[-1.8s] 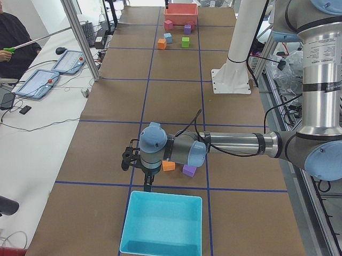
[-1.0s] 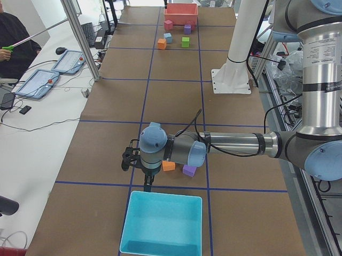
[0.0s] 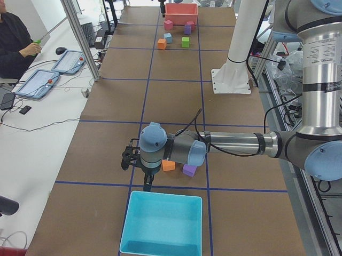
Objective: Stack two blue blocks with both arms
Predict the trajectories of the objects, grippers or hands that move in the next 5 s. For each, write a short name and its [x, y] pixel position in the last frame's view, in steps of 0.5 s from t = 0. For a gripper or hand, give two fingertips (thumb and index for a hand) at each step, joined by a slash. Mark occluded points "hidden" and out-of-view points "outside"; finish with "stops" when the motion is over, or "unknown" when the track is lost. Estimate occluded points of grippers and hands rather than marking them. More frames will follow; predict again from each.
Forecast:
light blue block: [168, 38] [168, 38] [168, 38] [168, 38] [168, 38] [168, 38] [168, 38] [167, 37] [165, 33] [163, 33] [163, 45]
robot's left gripper: [148, 187]/[152, 167] [148, 186]/[152, 167] [148, 187]/[152, 167] [148, 187]/[152, 167] [148, 187]/[152, 167] [148, 187]/[152, 167] [148, 187]/[152, 167] [148, 186]/[151, 167] [142, 172]/[144, 154] [138, 148]/[140, 133] [141, 126]/[143, 113]
robot's right gripper: [164, 15]/[163, 10] [163, 26]/[162, 22] [163, 35]/[162, 30] [166, 36]/[164, 31] [169, 37]/[166, 32] [169, 39]/[166, 34] [169, 40]/[167, 35] [169, 40]/[167, 36] [166, 34]/[165, 31] [164, 30]/[163, 27] [163, 40]/[162, 37]

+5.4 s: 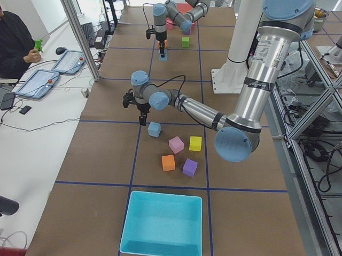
light blue block: [163, 55] [166, 64] [169, 70] [170, 74] [170, 75] [169, 76] stops
light blue block: [154, 130] [154, 130] [154, 130] [154, 130] [154, 130] [154, 130] [154, 130] [154, 126] [154, 123] [158, 106] [162, 86]
robot's left gripper: [144, 125]/[147, 113] [146, 129]/[150, 118] [150, 133]/[154, 122] [152, 133]/[157, 122] [153, 134]/[157, 123] [153, 134]/[157, 124] [153, 134]/[157, 124] [152, 134]/[156, 125] [152, 127]/[155, 120] [153, 98]/[154, 92] [164, 80]/[164, 75]
robot's right gripper: [163, 55]/[163, 51] [167, 66]/[167, 62] [171, 72]/[171, 68] [170, 75]/[171, 71] [170, 76]/[170, 71] [169, 77]/[169, 73] [167, 78]/[168, 73] [163, 72]/[165, 66] [159, 56]/[161, 50] [153, 34]/[154, 30] [150, 20]/[149, 15]

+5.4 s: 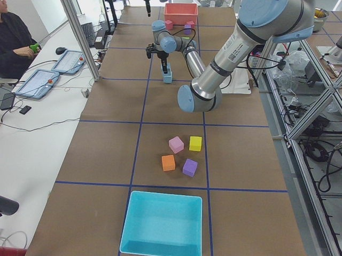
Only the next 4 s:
person's hand: [31, 49]/[34, 54] [42, 50]/[46, 52] [52, 51]/[57, 51] [60, 52]/[65, 50] stops
robot's left gripper: [166, 74]/[166, 69] [165, 73]/[165, 68] [166, 73]/[166, 68] [168, 74]/[168, 69] [166, 73]/[166, 65] [148, 73]/[151, 64] [133, 105]/[140, 93] [142, 148]/[149, 133] [164, 176]/[169, 158]
robot's right gripper: [149, 15]/[148, 10] [150, 15]/[149, 10] [150, 16]/[149, 10] [150, 16]/[149, 10] [150, 15]/[149, 10] [150, 16]/[149, 11] [152, 16]/[151, 11] [154, 16]/[153, 11] [159, 14]/[158, 10]

